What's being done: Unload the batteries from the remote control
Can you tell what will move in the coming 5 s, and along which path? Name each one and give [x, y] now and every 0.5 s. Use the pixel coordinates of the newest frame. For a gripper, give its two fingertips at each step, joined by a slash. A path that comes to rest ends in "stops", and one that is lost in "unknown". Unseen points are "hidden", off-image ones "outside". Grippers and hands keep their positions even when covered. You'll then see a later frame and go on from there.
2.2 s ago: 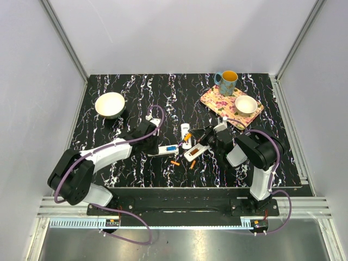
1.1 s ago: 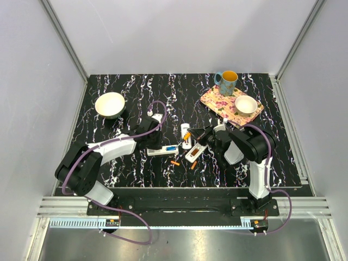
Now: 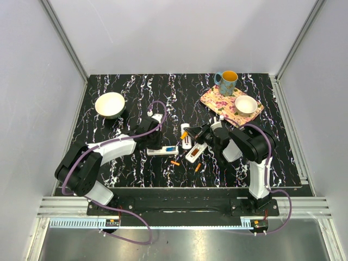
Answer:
left gripper: [156, 151]/[157, 146] [156, 151]/[157, 146] [156, 151]/[157, 146] [156, 152]/[157, 147] [155, 154]/[156, 148] [154, 154]/[156, 148] [158, 157]/[159, 149] [167, 157]/[169, 150] [171, 156]/[173, 149] [166, 155]/[168, 149] [160, 155]/[161, 149]

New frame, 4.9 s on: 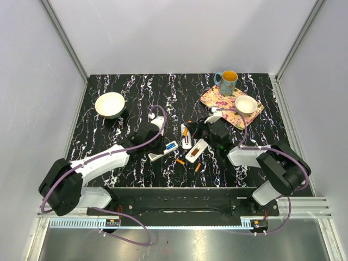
orange-handled screwdriver: [185, 133] [182, 134] [181, 133] [179, 132] [175, 132] [173, 135] [175, 134] [179, 132] stops
right gripper: [189, 128]/[186, 124] [185, 128]/[183, 125] [184, 128]/[182, 124] [183, 126]/[180, 122] [179, 126]/[176, 122] [177, 129]/[174, 125] [179, 128]/[176, 124] [183, 127]/[180, 123] stops

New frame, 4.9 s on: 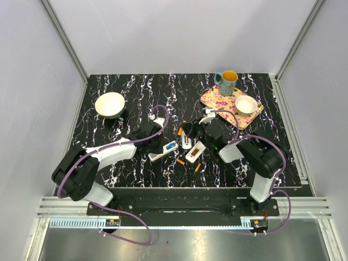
orange-handled screwdriver: [179, 133] [179, 132] [174, 134] [170, 139] [172, 138] [174, 134] [174, 136] [172, 138] [174, 136] [177, 135] [179, 136]
blue battery: [171, 147] [171, 147] [171, 147] [171, 148] [170, 148] [170, 148] [169, 150] [170, 155] [177, 160] stops
left gripper: [159, 154]/[160, 149] [159, 154]/[160, 149] [159, 154]/[160, 149] [159, 154]/[160, 149] [159, 154]/[160, 149] [159, 154]/[160, 149] [159, 154]/[160, 149] [159, 154]/[160, 149] [157, 154]/[160, 149] [152, 155]/[155, 150] [150, 158]/[153, 153]
right gripper: [183, 128]/[181, 124] [183, 126]/[180, 123] [178, 128]/[176, 124] [174, 133]/[171, 129] [176, 132]/[172, 129] [178, 129]/[176, 125] [178, 131]/[175, 127] [176, 132]/[173, 128] [178, 131]/[175, 127] [181, 131]/[178, 126] [183, 131]/[180, 127]

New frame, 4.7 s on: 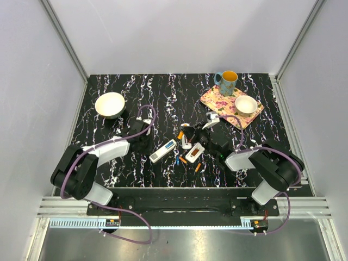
long white remote with QR label: [163, 151] [164, 152] [164, 152] [164, 152] [164, 152] [164, 152] [164, 152] [165, 152] [166, 152] [166, 152] [169, 154]
orange-handled screwdriver: [179, 136] [179, 136] [175, 130] [172, 131] [171, 132] [172, 133] stops
blue battery: [169, 145] [165, 144] [163, 144] [165, 144] [166, 144] [166, 144] [166, 144] [166, 144] [166, 144] [166, 144] [167, 127]
left gripper: [148, 155]/[152, 151] [152, 161]/[154, 156] [153, 159]/[156, 154] [154, 153]/[157, 148] [155, 149]/[158, 144] [155, 149]/[158, 144] [155, 149]/[158, 144] [156, 149]/[160, 144] [158, 149]/[161, 144] stops
right gripper: [183, 132]/[181, 127] [183, 131]/[180, 127] [178, 125]/[176, 121] [176, 126]/[173, 122] [174, 126]/[172, 123] [176, 127]/[174, 124] [179, 128]/[177, 124] stops

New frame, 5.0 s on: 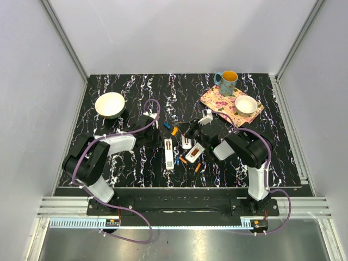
orange-handled screwdriver: [174, 133] [174, 131] [177, 129] [192, 125] [208, 135] [213, 142] stops
blue battery: [167, 126] [176, 111] [186, 102] [194, 95] [199, 88] [203, 82] [206, 78] [209, 75] stops
left gripper: [160, 149]/[162, 144] [160, 149]/[162, 144] [157, 149]/[160, 143] [156, 148]/[164, 139] [157, 148]/[167, 138] [157, 148]/[168, 138] [155, 147]/[165, 137] [152, 144]/[160, 134] [142, 140]/[149, 134] [135, 140]/[142, 135] [130, 141]/[139, 135]
right gripper: [179, 128]/[177, 124] [179, 126]/[177, 122] [181, 123]/[178, 120] [196, 120]/[193, 116] [212, 129]/[209, 126] [219, 136]/[214, 132] [220, 137]/[213, 132] [221, 136]/[214, 131] [233, 141]/[224, 134] [237, 143]/[228, 137] [238, 144]/[229, 138]

